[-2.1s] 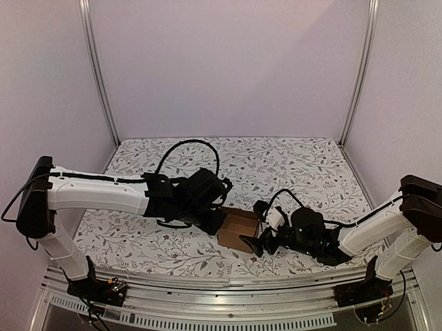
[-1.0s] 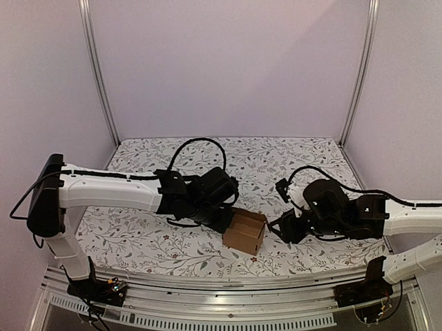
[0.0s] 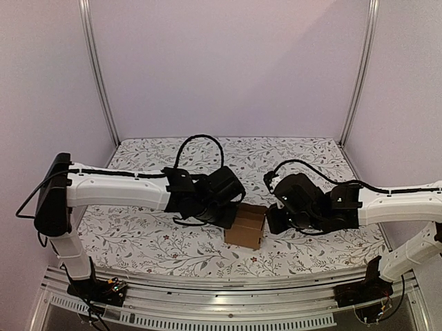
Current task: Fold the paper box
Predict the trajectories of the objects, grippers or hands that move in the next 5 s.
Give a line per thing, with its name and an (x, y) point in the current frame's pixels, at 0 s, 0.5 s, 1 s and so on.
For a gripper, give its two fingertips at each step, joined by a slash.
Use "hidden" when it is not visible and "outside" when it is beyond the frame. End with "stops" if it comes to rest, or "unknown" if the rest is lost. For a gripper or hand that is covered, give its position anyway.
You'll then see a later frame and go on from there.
brown cardboard box: (245, 226) (243, 220) (242, 214) (242, 211) (242, 210) (242, 211) (242, 212) (242, 215) stops
robot's left gripper: (226, 218)/(227, 218) (223, 211)/(223, 211) (224, 209)/(224, 209) (225, 208)/(225, 208) (225, 207)/(225, 207) (225, 207)/(225, 207) (225, 207)/(225, 207) (217, 212)/(229, 216) (222, 211)/(231, 214) (230, 198)/(230, 198) (231, 203)/(231, 203)
robot's right gripper: (267, 214)/(267, 214) (261, 206)/(261, 206) (260, 200)/(260, 200) (260, 195)/(260, 195) (258, 194)/(258, 194) (260, 200)/(260, 200) (260, 204)/(260, 204) (260, 206)/(260, 206) stops

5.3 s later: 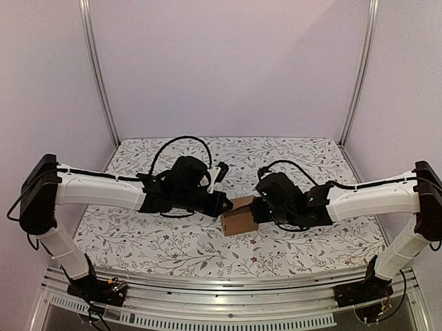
robot's left gripper: (231, 206)/(231, 206) (230, 208)/(230, 208) (230, 209)/(230, 209) (230, 210)/(230, 210) (230, 210)/(230, 210) (230, 210)/(230, 210) (229, 210)/(230, 210) (218, 196)/(224, 197) (223, 193)/(223, 193) (233, 199)/(233, 199) (224, 208)/(224, 208)
robot's right gripper: (251, 207)/(259, 206) (253, 216)/(269, 211) (256, 186)/(256, 186) (254, 203)/(254, 203) (253, 200)/(254, 200) (251, 196)/(251, 196) (254, 198)/(254, 198) (263, 191)/(263, 190) (254, 219)/(254, 219) (252, 219)/(252, 219) (246, 210)/(246, 210)

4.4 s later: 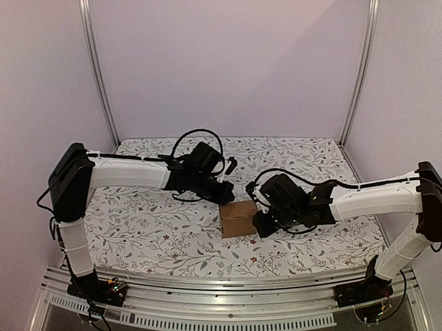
brown cardboard box: (239, 219) (233, 217) (234, 216) (233, 215) (226, 209) (228, 208) (238, 208) (248, 211) (252, 211) (265, 217) (270, 221)
robot's left gripper: (232, 198)/(232, 198) (226, 207)/(226, 207) (223, 206)/(223, 206) (225, 207)/(225, 207) (218, 206)/(218, 206) (217, 209)/(217, 209) (232, 203)/(232, 203) (242, 207)/(242, 207) (248, 205)/(248, 205) (256, 213)/(256, 213) (243, 205)/(243, 205)
robot's right gripper: (254, 222)/(254, 222) (246, 211)/(246, 211) (253, 221)/(253, 221) (243, 226)/(243, 226) (233, 220)/(233, 220) (236, 216)/(236, 216) (249, 216)/(249, 216) (267, 217)/(267, 217) (283, 222)/(283, 222) (293, 206)/(295, 206) (296, 215)/(296, 215)

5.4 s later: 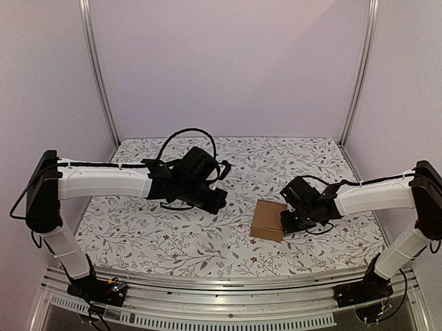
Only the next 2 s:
brown cardboard box: (269, 221) (245, 216) (234, 214) stops
robot's left gripper: (224, 204)/(224, 204) (200, 201)/(200, 201) (179, 192)/(186, 194) (153, 166)/(180, 166) (133, 151)/(160, 151)
robot's right gripper: (286, 224)/(287, 224) (257, 216)/(258, 216) (255, 208)/(270, 205) (279, 174)/(306, 171) (309, 156)/(338, 155)

